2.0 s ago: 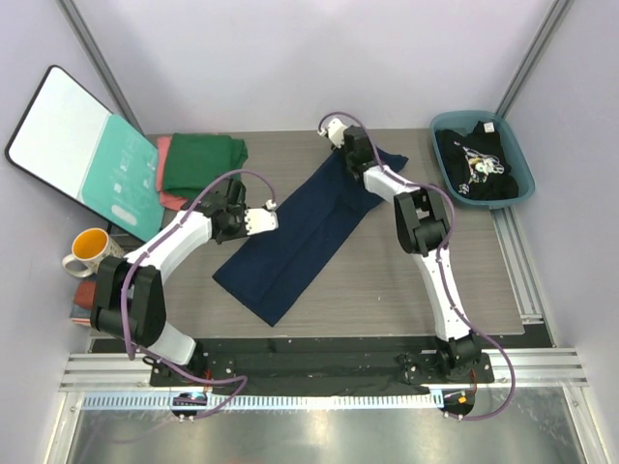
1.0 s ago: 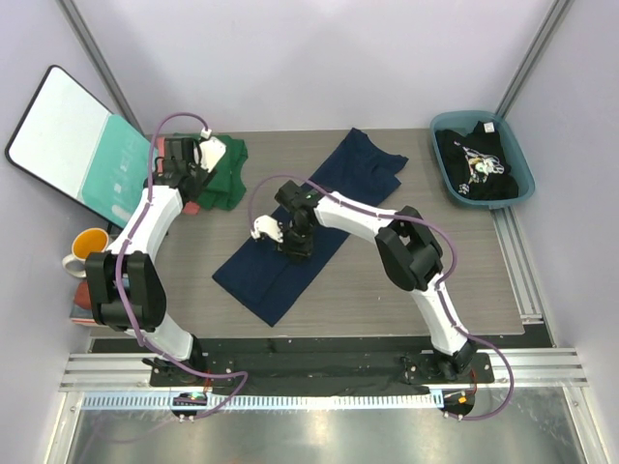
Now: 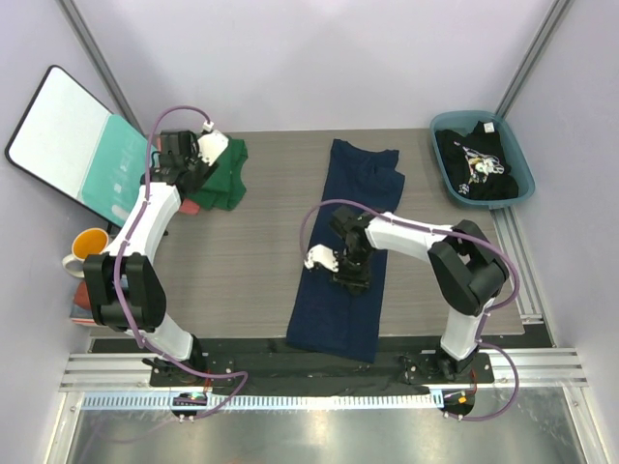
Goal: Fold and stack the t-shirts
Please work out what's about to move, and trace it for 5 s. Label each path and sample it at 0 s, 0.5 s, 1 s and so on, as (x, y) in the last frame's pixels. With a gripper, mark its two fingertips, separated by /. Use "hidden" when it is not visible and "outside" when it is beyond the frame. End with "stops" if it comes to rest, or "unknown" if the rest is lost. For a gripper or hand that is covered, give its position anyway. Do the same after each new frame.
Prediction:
navy blue t-shirt: (346, 251) (346, 251) (346, 248) (343, 237) (338, 219) stops
robot's left gripper: (179, 167)/(194, 179) (186, 168)/(202, 181) (189, 172)/(204, 184) (193, 180)/(206, 190) (197, 181)/(209, 191) (203, 186)/(215, 196) (231, 183)/(241, 210) (275, 263)/(261, 290) (286, 293)/(268, 317) (295, 289)/(277, 311) (300, 287)/(287, 302)
robot's right gripper: (356, 294)/(356, 287) (344, 175)/(344, 175) (349, 171)/(349, 171) (339, 161)/(339, 161) (326, 151)/(326, 151) (321, 143)/(323, 139) (349, 139)/(364, 112) (398, 289)/(387, 258) (390, 312)/(374, 287) (381, 313)/(365, 290) (377, 313)/(361, 291)

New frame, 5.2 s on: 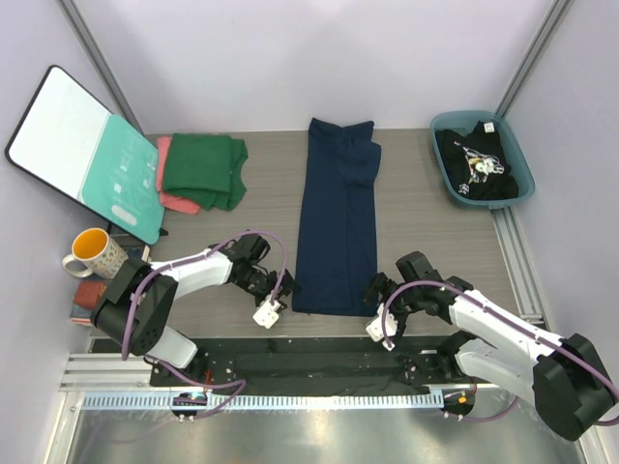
navy blue t-shirt: (338, 218) (338, 218) (338, 218) (338, 214) (338, 205) (339, 195) (338, 188) (338, 185) stops
robot's left gripper: (301, 293)/(287, 308) (306, 303)/(297, 312) (302, 305)/(300, 306) (299, 294)/(299, 294) (307, 274)/(307, 274) (309, 242)/(309, 242) (315, 205)/(314, 208) (313, 191)/(311, 197) (314, 187)/(312, 193) (311, 167)/(309, 184) (295, 173)/(300, 202)
robot's right gripper: (377, 313)/(361, 291) (374, 313)/(358, 293) (371, 312)/(364, 304) (365, 299)/(365, 299) (360, 270)/(360, 270) (364, 242)/(364, 242) (364, 215)/(364, 215) (359, 204)/(359, 204) (363, 198)/(363, 198) (369, 204)/(366, 193) (376, 185)/(387, 162)

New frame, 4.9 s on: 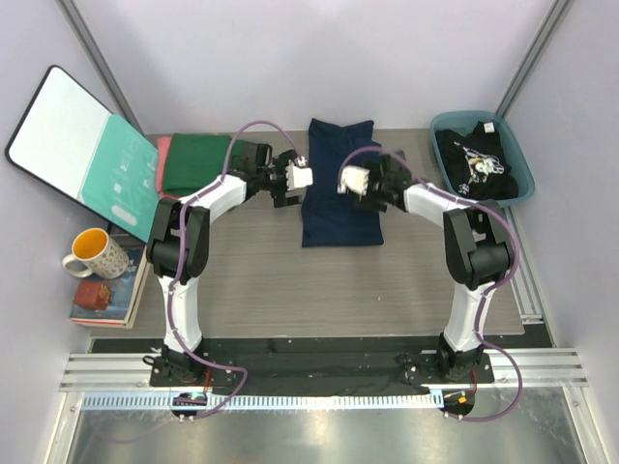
robot's left gripper: (297, 169)/(300, 199) (297, 173)/(303, 192) (300, 201)/(304, 212) (306, 193)/(312, 204) (303, 193)/(311, 204) (303, 194)/(311, 204) (308, 196)/(315, 206) (311, 201)/(312, 202) (312, 202)/(312, 202) (313, 188)/(313, 188) (315, 177)/(315, 177)
robot's right gripper: (373, 200)/(378, 175) (374, 201)/(385, 187) (368, 208)/(376, 197) (372, 198)/(380, 189) (372, 195)/(379, 186) (369, 204)/(376, 196) (365, 203)/(372, 196) (368, 198)/(368, 198) (368, 196)/(368, 196) (371, 187)/(371, 187) (373, 183)/(373, 183)

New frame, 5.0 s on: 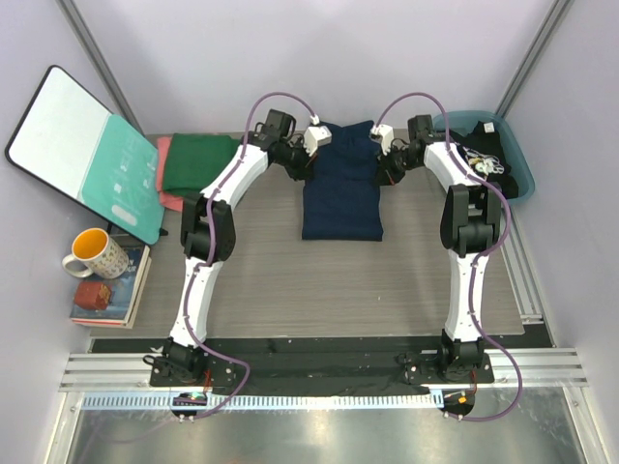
navy blue t-shirt: (342, 180) (342, 180) (342, 180) (342, 180) (342, 180) (342, 180) (346, 181) (348, 189) (344, 205) (341, 220) (341, 221)
robot's left gripper: (315, 177)/(315, 177) (307, 164)/(321, 185) (294, 179)/(304, 206) (308, 224)/(303, 256) (311, 222)/(305, 249) (310, 227)/(307, 242) (308, 233)/(308, 233) (305, 226)/(305, 226) (299, 241)/(299, 241) (302, 240)/(302, 240) (307, 207)/(307, 207)
robot's right gripper: (373, 184)/(373, 184) (371, 185)/(380, 175) (381, 200)/(391, 183) (380, 263)/(377, 240) (378, 252)/(376, 231) (374, 238)/(373, 226) (374, 235)/(374, 234) (378, 239)/(377, 238) (382, 237)/(382, 236) (379, 238)/(379, 237) (380, 215)/(380, 214)

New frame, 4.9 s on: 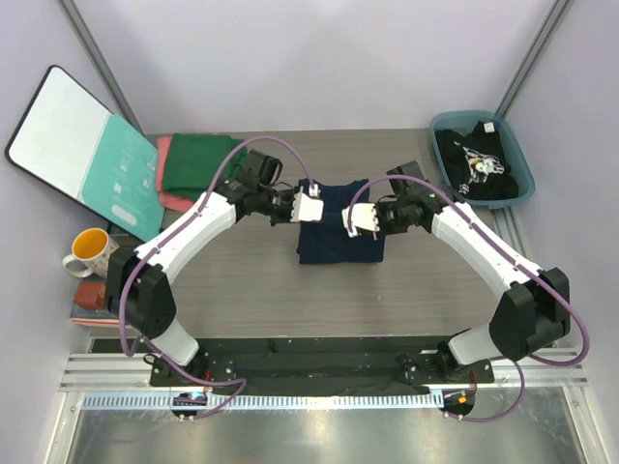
navy blue t-shirt: (340, 222) (341, 218) (342, 216) (334, 206) (333, 203) (333, 203) (333, 203) (336, 200) (345, 188) stops
robot's left gripper: (307, 217)/(307, 217) (307, 203)/(307, 203) (307, 198)/(307, 198) (289, 158)/(295, 181) (281, 153)/(293, 181) (297, 177)/(299, 185) (311, 192)/(311, 192) (321, 208)/(321, 208) (320, 208)/(320, 208) (313, 204)/(313, 205) (270, 153)/(293, 178)
robot's right gripper: (379, 225)/(379, 224) (377, 197)/(377, 195) (370, 184)/(370, 182) (371, 183)/(378, 164) (377, 165)/(385, 153) (352, 177)/(355, 171) (349, 194)/(350, 192) (352, 182)/(353, 181) (359, 169)/(361, 167) (364, 169)/(371, 160) (378, 209)/(381, 188)

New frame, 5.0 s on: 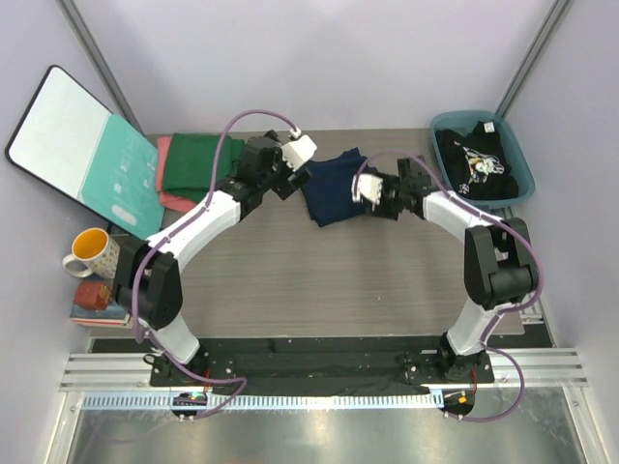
navy blue t-shirt: (342, 187) (342, 187) (342, 187) (342, 187) (343, 187) (343, 184) (343, 180) (342, 178) (344, 178) (337, 179) (303, 170)
robot's left gripper: (270, 153)/(293, 179) (268, 180)/(294, 195) (264, 211)/(284, 230) (266, 182)/(290, 182) (288, 189)/(307, 180) (308, 188)/(326, 179) (310, 190)/(328, 181) (315, 189)/(333, 181) (329, 187)/(329, 187) (321, 189)/(321, 189) (292, 171)/(292, 171)
robot's right gripper: (378, 209)/(381, 188) (348, 235)/(343, 215) (329, 226)/(324, 207) (328, 223)/(325, 205) (329, 219)/(327, 209) (328, 209)/(328, 209) (327, 197)/(327, 197) (326, 190)/(326, 190) (328, 196)/(328, 187) (334, 210)/(336, 178) (369, 236)/(373, 205)

